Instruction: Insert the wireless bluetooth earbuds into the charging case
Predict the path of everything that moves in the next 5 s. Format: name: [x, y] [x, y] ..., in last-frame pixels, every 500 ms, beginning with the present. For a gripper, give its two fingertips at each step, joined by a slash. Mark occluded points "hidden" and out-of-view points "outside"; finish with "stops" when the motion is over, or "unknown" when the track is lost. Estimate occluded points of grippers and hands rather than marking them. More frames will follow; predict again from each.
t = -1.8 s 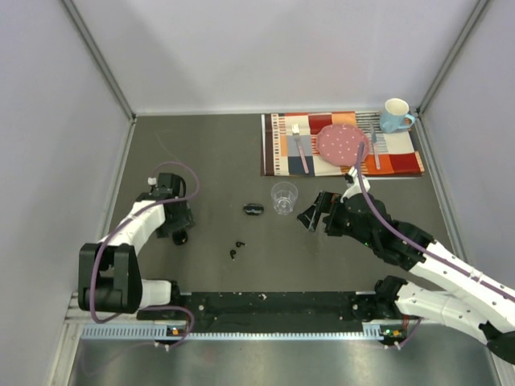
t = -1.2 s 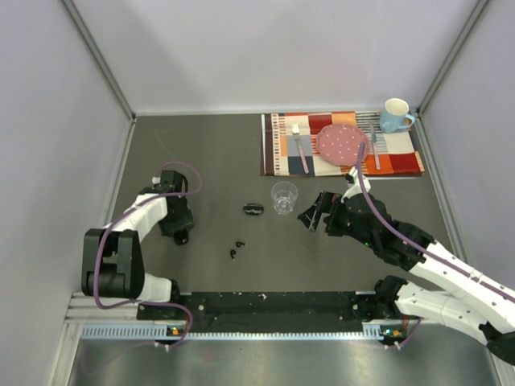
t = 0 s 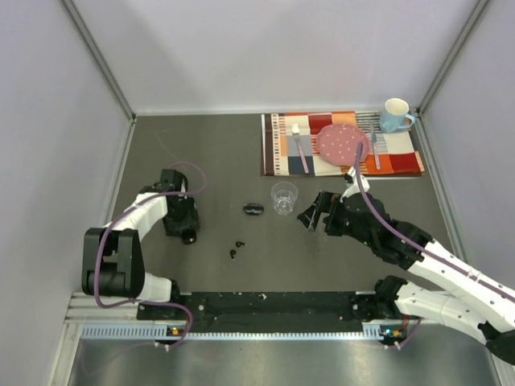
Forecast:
black charging case with gold rim: [188, 236] [189, 236] [189, 236] [211, 222] [234, 208] [247, 203] [251, 203] [254, 203] [256, 203] [264, 203] [276, 213]
robot's left gripper: [180, 235]/[197, 230] [180, 234]/[197, 230] [183, 235]/[195, 232] [196, 214]/[207, 208] [230, 204]/[238, 195] [242, 201]/[249, 192] [247, 204]/[254, 195] [249, 204]/[256, 195] [251, 202]/[258, 194] [226, 183]/[241, 185] [229, 186]/[248, 212]
robot's right gripper: [299, 215]/[323, 218] [298, 217]/[323, 219] [298, 217]/[322, 220] [298, 215]/[321, 218] [275, 217]/[293, 213] [257, 216]/[277, 208] [244, 208]/[262, 201] [246, 206]/[255, 202] [251, 204]/[255, 202] [256, 207]/[260, 204] [278, 215]/[279, 213]

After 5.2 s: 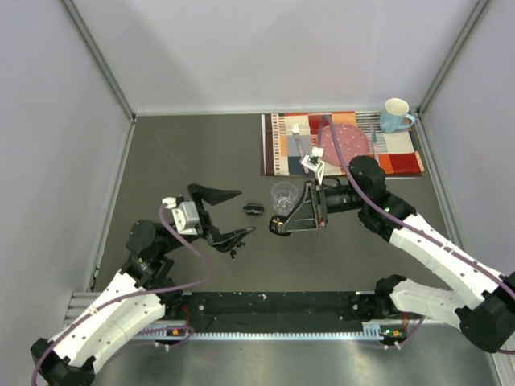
black charging case with gold rim: [279, 225] [286, 218] [286, 217] [286, 216] [284, 214] [280, 210] [277, 206] [275, 203] stops
robot's left gripper: [242, 192]/[255, 225] [268, 197]/[272, 218] [273, 206]/[274, 221] [282, 210]/[283, 220] [285, 213]/[285, 218] [283, 207]/[284, 212] [278, 201]/[280, 206] [269, 199]/[271, 205] stops
robot's right gripper: [281, 227]/[281, 225] [288, 220]/[288, 217] [286, 219]/[287, 216] [285, 218]/[286, 215] [285, 219]/[285, 215] [284, 217]/[285, 212] [282, 216]/[287, 208] [282, 200]/[284, 211] [282, 189]/[280, 206] [275, 192]/[273, 204] [274, 193]/[272, 202]

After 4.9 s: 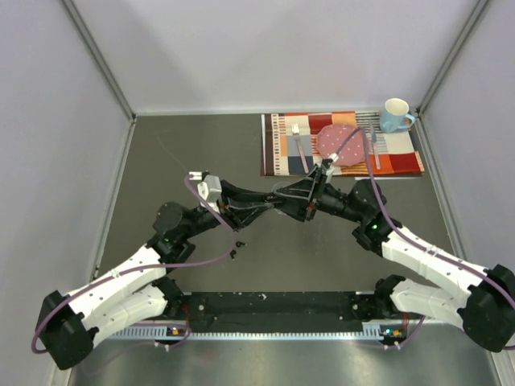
robot's left gripper: [270, 196]/[273, 203] [270, 196]/[273, 202] [270, 195]/[272, 202] [268, 194]/[271, 203] [262, 186]/[273, 215] [254, 185]/[267, 214] [259, 191]/[270, 220] [265, 187]/[275, 213] [269, 188]/[275, 204] [272, 190]/[276, 202] [274, 191]/[278, 202]

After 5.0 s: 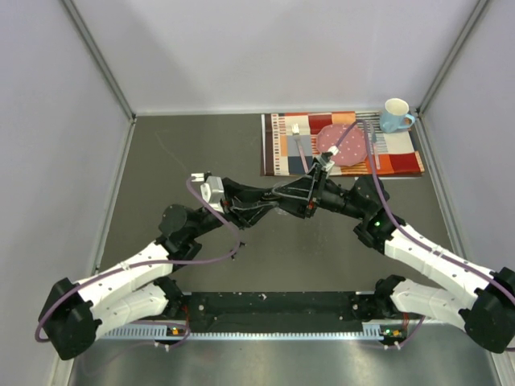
black charging case with gold rim: [270, 196] [270, 196] [270, 191] [256, 195] [260, 206] [262, 210] [260, 214] [252, 205] [230, 208] [215, 210] [208, 210]
robot's left gripper: [274, 191]/[278, 201] [274, 191]/[278, 201] [274, 191]/[277, 198] [254, 193]/[257, 199] [264, 204]/[267, 212] [265, 206]/[267, 215] [264, 213]/[266, 221] [255, 202]/[259, 210] [229, 203]/[234, 210] [220, 208]/[225, 215] [211, 207]/[216, 214]
robot's right gripper: [272, 193]/[271, 200] [272, 193]/[271, 200] [272, 192]/[271, 200] [277, 194]/[282, 200] [268, 209]/[279, 208] [268, 212]/[279, 211] [265, 201]/[272, 203] [269, 204]/[276, 206] [280, 212]/[290, 214] [257, 230]/[266, 228] [245, 237]/[252, 234]

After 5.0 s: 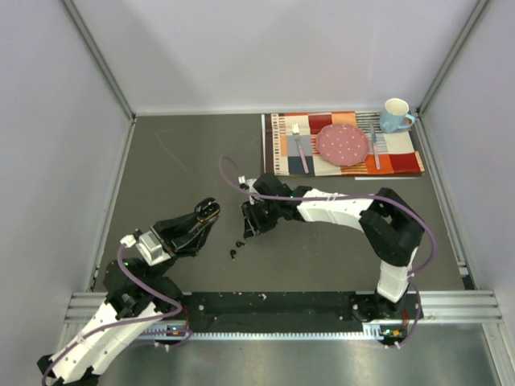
black earbud: [240, 244] [240, 244] [240, 244] [240, 244] [245, 244] [250, 249] [252, 250] stops
robot's right gripper: [245, 237]/[251, 234] [236, 242]/[241, 238] [237, 243]/[242, 239] [235, 243]/[240, 240] [239, 241]/[241, 240] [249, 244]/[251, 243] [248, 246]/[256, 243] [250, 247]/[256, 244] stops

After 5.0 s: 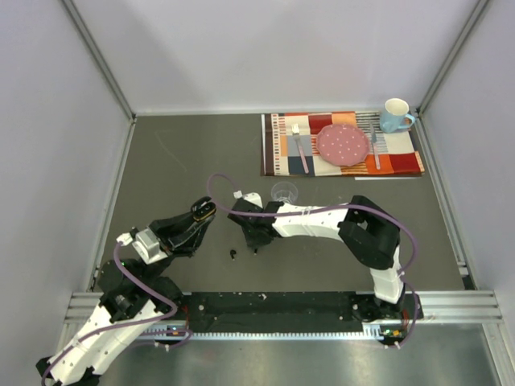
black charging case with gold rim: [204, 209] [204, 208] [217, 209] [230, 209] [241, 209] [239, 208] [237, 207] [238, 207] [238, 207] [237, 206] [234, 204]
black earbud: [255, 250] [257, 250] [258, 231] [259, 211] [257, 196] [247, 201] [240, 205] [240, 205] [241, 206] [239, 208] [236, 207]
robot's left gripper: [207, 207]/[213, 213] [206, 207]/[212, 213] [207, 205]/[213, 212] [232, 207]/[237, 213] [244, 209]/[248, 216] [243, 207]/[247, 214] [243, 207]/[247, 214] [243, 207]/[247, 214] [242, 207]/[246, 214] [241, 207]/[245, 214] [237, 203]/[242, 210]
robot's right gripper: [252, 246]/[256, 245] [255, 245]/[257, 244] [272, 221]/[275, 220] [285, 186]/[288, 185] [255, 194]/[258, 192] [247, 197]/[249, 194] [241, 201]/[244, 198] [242, 200]/[245, 197] [242, 202]/[245, 199] [242, 207]/[245, 204] [233, 214]/[255, 191]

